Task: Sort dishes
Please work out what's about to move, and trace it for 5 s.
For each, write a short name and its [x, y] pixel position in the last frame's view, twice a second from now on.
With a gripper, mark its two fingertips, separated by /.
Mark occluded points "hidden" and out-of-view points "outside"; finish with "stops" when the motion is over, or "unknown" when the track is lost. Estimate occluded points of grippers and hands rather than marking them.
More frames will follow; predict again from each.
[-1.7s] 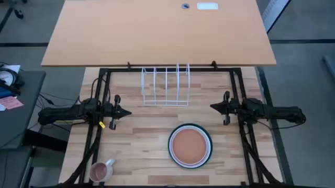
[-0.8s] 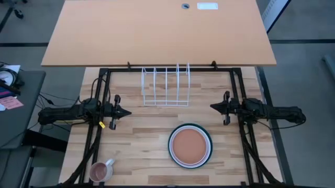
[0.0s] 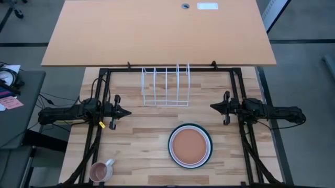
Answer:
robot's left gripper: [132, 114]/[132, 114] [132, 114]/[132, 114] [132, 114]/[132, 114] [132, 113]/[132, 113] [115, 93]/[115, 93] [121, 92]/[121, 92] [152, 115]/[152, 115] [155, 133]/[155, 133] [162, 132]/[162, 132] [168, 126]/[168, 126] [168, 126]/[168, 126]
robot's right gripper: [210, 106]/[210, 106] [210, 106]/[210, 106] [210, 106]/[210, 106] [210, 106]/[210, 106] [210, 106]/[210, 106] [210, 106]/[210, 106] [210, 106]/[210, 106] [211, 105]/[211, 105] [237, 104]/[237, 104] [205, 122]/[205, 122] [201, 131]/[201, 131]

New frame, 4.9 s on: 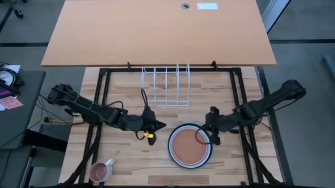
robot's left gripper: [166, 125]/[166, 125] [169, 133]/[170, 136] [167, 135]/[168, 139] [174, 137]/[175, 141] [175, 135]/[176, 141] [174, 136]/[176, 141] [175, 135]/[176, 139] stops
robot's right gripper: [201, 129]/[201, 129] [201, 132]/[201, 130] [205, 137]/[205, 136] [206, 140]/[206, 140] [205, 141]/[205, 141] [205, 143]/[205, 143] [204, 145]/[204, 145] [202, 144]/[202, 144] [200, 142]/[200, 139] [202, 140]/[203, 138] [206, 155]/[206, 153]

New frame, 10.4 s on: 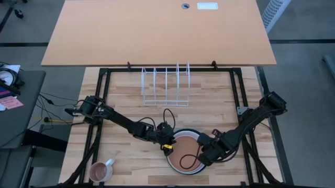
terracotta plate: [186, 153] [186, 153] [186, 153] [187, 153] [188, 152] [189, 152] [189, 151] [188, 152] [181, 153] [177, 150] [180, 147]
robot's left gripper: [175, 140]/[176, 142] [175, 140]/[176, 142] [174, 139]/[175, 142] [174, 140]/[175, 142] [175, 140]/[175, 142] [175, 140]/[176, 142] [178, 139]/[178, 142] [174, 139]/[175, 143] [161, 138]/[162, 142] [145, 148]/[146, 153] [146, 147]/[147, 152]
robot's right gripper: [203, 148]/[204, 146] [208, 151]/[208, 149] [201, 168]/[200, 165] [199, 171]/[196, 162] [198, 169]/[196, 162] [197, 167]/[197, 165] [198, 167]/[198, 167] [195, 168]/[195, 168] [190, 171]/[190, 171] [186, 168]/[186, 168] [189, 164]/[189, 164]

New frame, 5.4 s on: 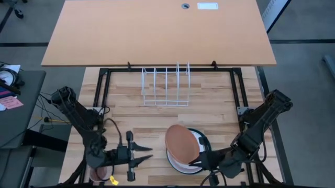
terracotta plate: [182, 145] [183, 146] [187, 139] [189, 140] [191, 140] hidden hidden [215, 186] [215, 155] [216, 125] [215, 106]
robot's left gripper: [153, 150]/[153, 155] [158, 153]/[157, 167] [159, 146]/[159, 160] [153, 135]/[154, 148] [142, 136]/[144, 148] [142, 136]/[144, 149] [143, 137]/[144, 149] [143, 136]/[145, 148] [143, 136]/[145, 148] [147, 118]/[152, 128] [157, 94]/[162, 103]
robot's right gripper: [189, 165]/[189, 165] [191, 166]/[191, 166] [195, 158]/[195, 158] [184, 154]/[184, 154] [199, 187]/[199, 187] outside outside outside [243, 167]/[243, 167] [225, 135]/[225, 135] [229, 121]/[229, 121]

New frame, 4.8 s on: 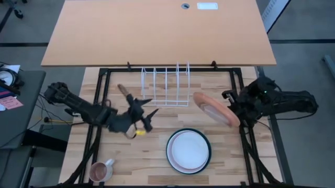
terracotta plate: [216, 110] [213, 101] [208, 103] [199, 103] [197, 105] [198, 109] [195, 104] [191, 87] [192, 76] [190, 75] [187, 72]
robot's left gripper: [153, 99]/[159, 108] [158, 89]/[163, 98] [154, 92]/[160, 100] [153, 92]/[158, 100] [153, 90]/[158, 98] [153, 90]/[158, 98] [153, 91]/[159, 99] [153, 91]/[159, 99] [151, 84]/[158, 91] [157, 85]/[164, 93] [156, 85]/[163, 93]
robot's right gripper: [230, 125]/[230, 125] [225, 118]/[225, 118] [222, 118]/[222, 118] [211, 119]/[211, 119] [213, 120]/[213, 120] [215, 124]/[215, 124] [210, 121]/[210, 121] [196, 103]/[196, 103] [194, 94]/[194, 94] [191, 89]/[191, 89] [180, 90]/[180, 90]

